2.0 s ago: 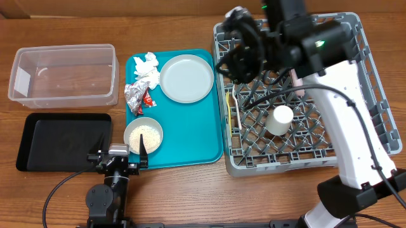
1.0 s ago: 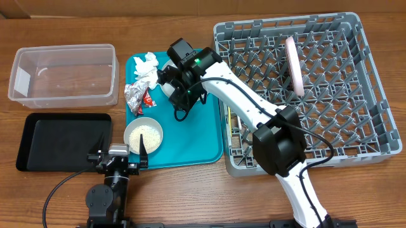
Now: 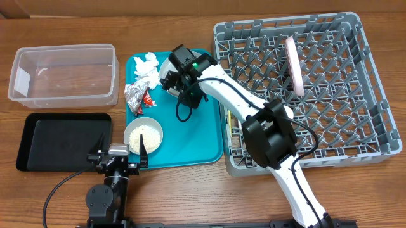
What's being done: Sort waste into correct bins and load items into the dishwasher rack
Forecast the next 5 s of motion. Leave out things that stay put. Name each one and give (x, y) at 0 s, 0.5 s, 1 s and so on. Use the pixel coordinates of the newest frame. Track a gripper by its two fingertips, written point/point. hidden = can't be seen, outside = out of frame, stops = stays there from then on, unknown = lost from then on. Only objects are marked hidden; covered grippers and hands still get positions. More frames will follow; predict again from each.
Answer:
grey plate: (186, 77) (186, 75) hidden (186, 30) (239, 38) (260, 46) (270, 56) (274, 63) (276, 70) (277, 73) (278, 73)
robot's right gripper: (189, 101)/(190, 98) (190, 103)/(190, 102) (190, 94)/(190, 94) (188, 72)/(188, 72) (235, 63)/(235, 63) (257, 74)/(257, 73) (275, 77)/(275, 77) (274, 80)/(274, 80) (275, 83)/(276, 80) (275, 74)/(278, 69) (253, 64)/(255, 62)

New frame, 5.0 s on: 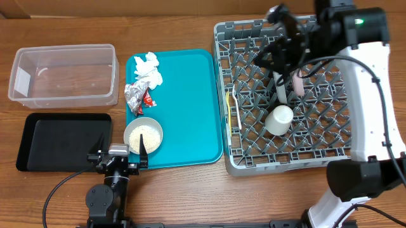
robot's left gripper: (105, 134)/(141, 135) (105, 134)/(141, 135) (105, 134)/(141, 135) (105, 134)/(141, 135) (105, 134)/(141, 135) (108, 133)/(143, 136) (131, 134)/(159, 140) (112, 138)/(144, 135) (127, 127)/(157, 118) (147, 133)/(168, 130) (153, 134)/(168, 131)
robot's right gripper: (253, 64)/(255, 62) (212, 83)/(219, 79) (256, 57)/(294, 42) (333, 112)/(388, 94) (333, 108)/(388, 91) stops

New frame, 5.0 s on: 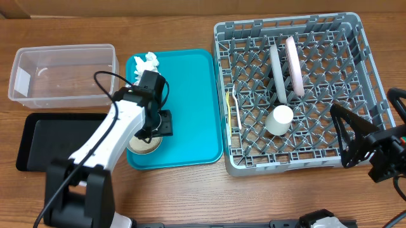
small grey bowl: (143, 135) (143, 135) (142, 135) (141, 126) (124, 128) (88, 132) (82, 136) (76, 135) (79, 134) stops
white rice: (144, 138) (144, 138) (143, 138) (142, 130) (125, 131) (87, 137) (81, 148) (79, 157) stops
robot's left gripper: (153, 134)/(168, 131) (158, 135)/(166, 134) (161, 134)/(161, 134) (160, 125)/(160, 125) (143, 120)/(143, 120) (97, 122)/(97, 121) (95, 130)/(95, 130) (81, 133)/(81, 133) stops

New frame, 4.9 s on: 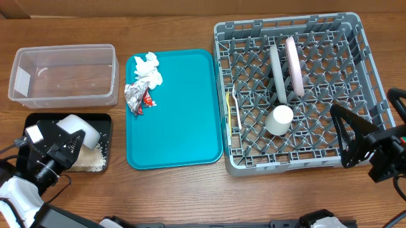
small grey bowl: (79, 132) (74, 131) (75, 136) (79, 137) (81, 128) (106, 94) (131, 61) (163, 32) (219, 30) (235, 48) (242, 59)
robot's left gripper: (83, 132)/(83, 132) (79, 131)/(79, 131) (81, 135)/(81, 135) (83, 135)/(83, 135) (81, 136)/(81, 136) (89, 134)/(89, 134) (120, 105)/(120, 105) (167, 46)/(167, 47) (223, 39)/(223, 39) (237, 55)/(237, 55) (243, 61)/(243, 61)

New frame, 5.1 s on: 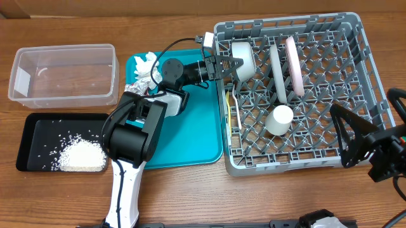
small grey bowl: (244, 61) (242, 67) (240, 69) (237, 70) stops
robot's left gripper: (243, 61)/(243, 61) (242, 64)/(243, 63) (239, 67)/(240, 64) (233, 71)/(235, 62) (229, 75)/(230, 64) (211, 68)/(212, 56) (167, 27)/(166, 21) (130, 69)/(158, 59) (133, 73)/(159, 73) (138, 67)/(163, 67) (151, 73)/(156, 73)

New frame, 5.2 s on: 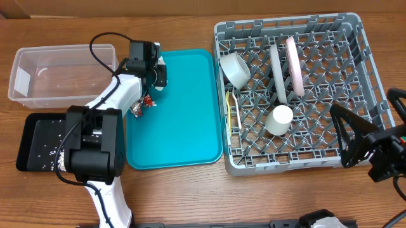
crumpled white napkin: (150, 72) hidden hidden hidden hidden (96, 76) (97, 77) (97, 77) hidden (97, 77) (97, 77)
crumpled foil wrapper: (135, 99) (135, 99) (135, 99) (135, 99) (135, 99) (135, 99) (98, 82) (84, 85) stops
robot's left gripper: (159, 73)/(159, 73) (132, 48)/(132, 48) (86, 68)/(116, 61) (132, 85)/(154, 88) (136, 94)/(147, 95) (136, 89)/(136, 89) (83, 61)/(87, 60) (92, 71)/(107, 67) (139, 79)/(154, 82) (139, 93)/(151, 96) (144, 97)/(144, 97)

